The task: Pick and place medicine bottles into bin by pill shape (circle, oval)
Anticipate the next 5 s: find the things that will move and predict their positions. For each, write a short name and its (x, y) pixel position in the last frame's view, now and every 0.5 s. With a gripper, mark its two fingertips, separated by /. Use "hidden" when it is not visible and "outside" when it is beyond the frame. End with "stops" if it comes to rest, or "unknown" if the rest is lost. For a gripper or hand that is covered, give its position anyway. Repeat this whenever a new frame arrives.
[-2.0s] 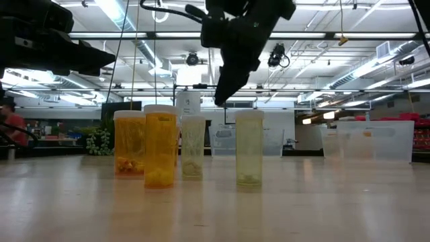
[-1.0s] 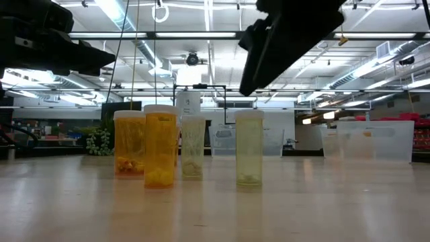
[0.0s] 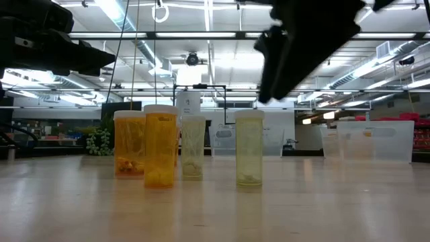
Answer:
pale yellow pill bottle: (249, 149) (249, 149) (249, 149) (249, 149) (249, 147) (261, 147) (260, 95) (252, 95) (255, 109) (260, 122) (265, 136)
right black gripper: (277, 99)/(263, 102) (287, 132)/(267, 132) (271, 136)/(253, 131) (249, 130)/(234, 125) (244, 130)/(231, 126) (257, 132)/(245, 128) (257, 84)/(250, 83) (248, 89)/(245, 87) (252, 105)/(250, 103) (257, 116)/(256, 115) (264, 130)/(261, 129)

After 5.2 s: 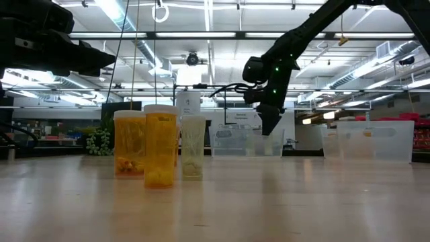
right black gripper: (266, 135)/(263, 134) (267, 136)/(265, 140) (262, 134)/(261, 137) (245, 123)/(244, 121) (226, 112)/(225, 110) (212, 99)/(210, 96) (206, 105)/(204, 102) (188, 104)/(185, 102) (170, 103)/(167, 101) (158, 105)/(156, 103) (160, 113)/(158, 111)

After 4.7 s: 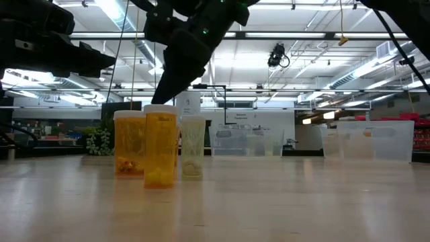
short orange pill bottle: (165, 145) (165, 145) (165, 145) (168, 141) (184, 119) (220, 98) (273, 93) (321, 101) (348, 111) (361, 126) (361, 139)
right black gripper: (155, 106)/(154, 104) (163, 117)/(161, 115) (165, 128)/(164, 125) (168, 131)/(170, 129) (182, 111)/(182, 108) (215, 90)/(216, 88) (268, 86)/(272, 84) (314, 94)/(326, 93) (339, 107)/(355, 106) (351, 122)/(368, 121) (351, 135)/(368, 133)

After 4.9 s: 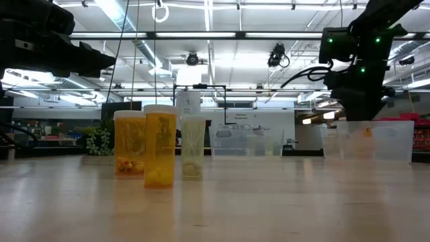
right black gripper: (352, 135)/(369, 133) (347, 135)/(364, 133) (343, 135)/(361, 134) (345, 138)/(369, 136) (333, 131)/(356, 131) (314, 117)/(330, 120) (288, 105)/(300, 110) (242, 101)/(253, 106) (194, 91)/(206, 99) (169, 94)/(180, 101) (176, 114)/(184, 116)

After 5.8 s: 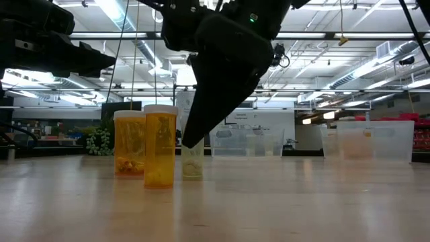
pale yellow pill bottle: (193, 147) (197, 140) (203, 120) (205, 102) (220, 100) (232, 120) (240, 140) (240, 142) stops
right black gripper: (187, 147)/(190, 141) (192, 139)/(193, 134) (200, 120)/(200, 116) (203, 101)/(203, 99) (218, 100)/(218, 98) (230, 119)/(231, 117) (238, 137)/(241, 135) (236, 134)/(241, 132) (227, 122)/(233, 122) (207, 95)/(212, 99) (198, 63)/(202, 70)

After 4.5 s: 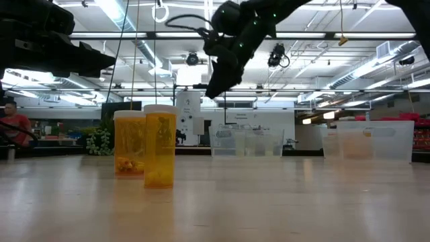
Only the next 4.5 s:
right black gripper: (207, 95)/(212, 99) (198, 63)/(202, 70) (190, 35)/(194, 47) (176, 30)/(181, 47) (157, 58)/(164, 75) (130, 65)/(142, 84) (133, 86)/(143, 97) (156, 117)/(159, 113) (159, 121)/(159, 117) (163, 121)/(162, 117)

